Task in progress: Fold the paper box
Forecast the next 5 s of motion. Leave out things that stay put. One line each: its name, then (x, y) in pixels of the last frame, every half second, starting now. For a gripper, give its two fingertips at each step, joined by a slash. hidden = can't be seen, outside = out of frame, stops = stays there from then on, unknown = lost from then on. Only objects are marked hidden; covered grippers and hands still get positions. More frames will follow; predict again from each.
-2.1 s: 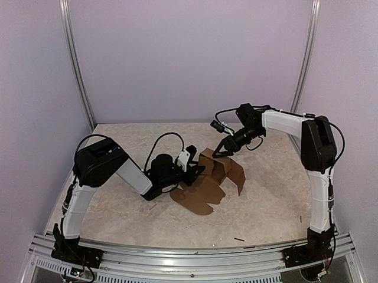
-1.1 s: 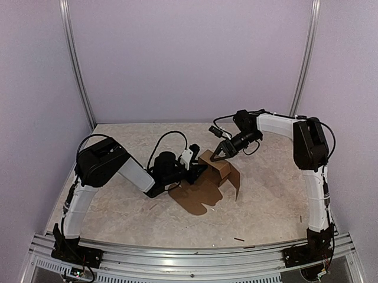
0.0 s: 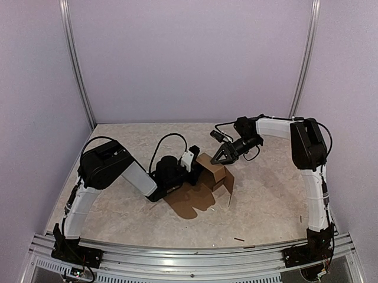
brown cardboard box: (199, 185) (200, 184) (198, 185) (196, 188) (194, 189) (192, 187) stops
robot's left gripper: (203, 164)/(205, 166) (201, 161)/(205, 163) (193, 166)/(202, 172) (185, 167)/(196, 175) (178, 174)/(186, 180) (182, 167)/(186, 170) (188, 165)/(190, 167) (185, 169)/(188, 172) (185, 168)/(187, 171) (185, 169)/(188, 171) (190, 164)/(193, 166)
robot's right gripper: (212, 163)/(214, 165) (211, 164)/(213, 166) (213, 163)/(215, 165) (224, 158)/(224, 157) (242, 157)/(250, 143) (248, 162)/(255, 149) (236, 151)/(242, 145) (192, 150)/(198, 145) (191, 158)/(197, 153) (191, 159)/(198, 155) (206, 145)/(210, 141)

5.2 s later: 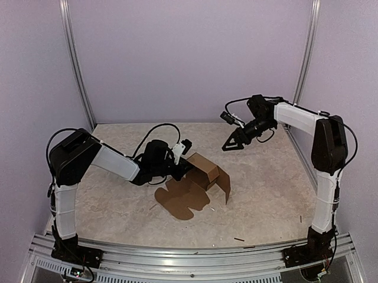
brown cardboard box: (193, 186) (193, 186) (193, 189) (199, 184) (203, 180) stops
robot's left gripper: (190, 164)/(193, 166) (184, 171)/(188, 175) (190, 172)/(194, 177) (192, 183)/(196, 188) (193, 185)/(198, 190) (182, 130)/(193, 137) (179, 143)/(187, 148) (185, 150)/(191, 153) (186, 151)/(192, 155) (189, 150)/(195, 153) (191, 156)/(196, 160)
robot's right gripper: (223, 150)/(227, 145) (237, 183)/(240, 174) (219, 190)/(221, 178) (215, 178)/(220, 167) (213, 169)/(218, 159) (215, 167)/(220, 155) (215, 166)/(219, 153) (224, 165)/(226, 153) (228, 156)/(231, 145) (226, 158)/(230, 148) (218, 167)/(220, 155)

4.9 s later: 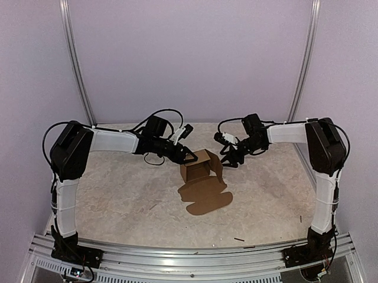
brown cardboard box: (204, 182) (203, 183) (205, 185) (209, 180) (213, 176) (212, 177) (213, 172) (215, 168) (218, 173) (234, 186) (248, 196)
robot's left gripper: (191, 156)/(197, 160) (191, 157)/(196, 160) (192, 159)/(196, 159) (192, 157)/(195, 156) (189, 159)/(191, 156) (169, 159)/(172, 154) (186, 164)/(191, 161) (185, 159)/(191, 155) (185, 167)/(190, 164) (175, 167)/(180, 164) (175, 168)/(180, 165)
robot's right gripper: (219, 165)/(221, 154) (214, 171)/(215, 159) (205, 173)/(208, 162) (200, 163)/(203, 158) (202, 157)/(204, 155) (201, 159)/(202, 158) (200, 161)/(201, 160) (199, 154)/(200, 153) (205, 163)/(205, 162) (221, 166)/(222, 165) (233, 193)/(233, 187)

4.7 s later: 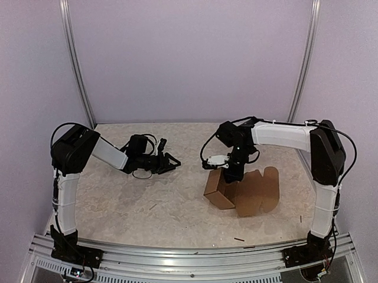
brown cardboard box: (243, 191) (246, 196) (236, 192) (233, 191) (232, 190) (231, 187) (228, 184) (224, 181) (225, 181) (229, 182) (229, 183)
robot's left gripper: (175, 168)/(180, 164) (175, 169)/(180, 166) (173, 171)/(178, 168) (173, 171)/(177, 168) (172, 171)/(177, 168) (180, 175)/(184, 172) (194, 175)/(198, 172) (196, 175)/(200, 172) (192, 175)/(196, 172) (178, 173)/(182, 170) (181, 175)/(188, 175)
robot's right gripper: (228, 182)/(228, 181) (229, 195)/(229, 189) (219, 195)/(220, 187) (222, 199)/(223, 191) (220, 197)/(221, 193) (218, 188)/(218, 187) (210, 171)/(210, 170) (208, 167)/(208, 166) (210, 170)/(212, 163) (219, 172)/(221, 161) (239, 166)/(242, 157)

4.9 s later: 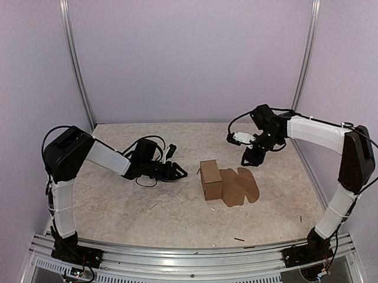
robot's left gripper: (180, 176)/(187, 175) (196, 161)/(202, 164) (209, 169)/(213, 173) (216, 170)/(220, 176) (209, 151)/(215, 157) (216, 174)/(216, 175) (210, 177)/(210, 177) (185, 198)/(185, 198) (183, 170)/(185, 171) (208, 169)/(208, 170) (212, 173)/(213, 173)
robot's right gripper: (242, 165)/(245, 156) (238, 169)/(241, 163) (249, 165)/(254, 159) (250, 166)/(255, 160) (254, 165)/(260, 159) (251, 168)/(262, 160) (253, 167)/(263, 159) (254, 159)/(265, 151) (256, 150)/(267, 143) (281, 157)/(291, 159) (268, 168)/(278, 168)

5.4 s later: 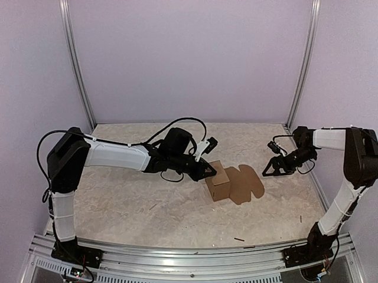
brown cardboard box: (233, 182) (233, 179) (216, 176) (216, 175) (217, 174) (214, 172) (211, 175) (209, 177) stops
robot's left gripper: (215, 173)/(215, 173) (206, 177)/(206, 178) (190, 197)/(190, 198) (177, 173)/(187, 182) (186, 153)/(195, 163) (174, 149)/(185, 159) (173, 141)/(184, 152) (191, 146)/(195, 152) (199, 146)/(207, 151) (163, 132)/(176, 139) (176, 153)/(185, 161)
robot's right gripper: (263, 174)/(274, 174) (262, 155)/(271, 155) (249, 148)/(257, 142) (238, 157)/(243, 147) (227, 160)/(231, 153) (221, 151)/(221, 150) (220, 153)/(220, 153) (217, 155)/(217, 154) (217, 152)/(217, 152) (218, 157)/(218, 157) (217, 158)/(217, 158)

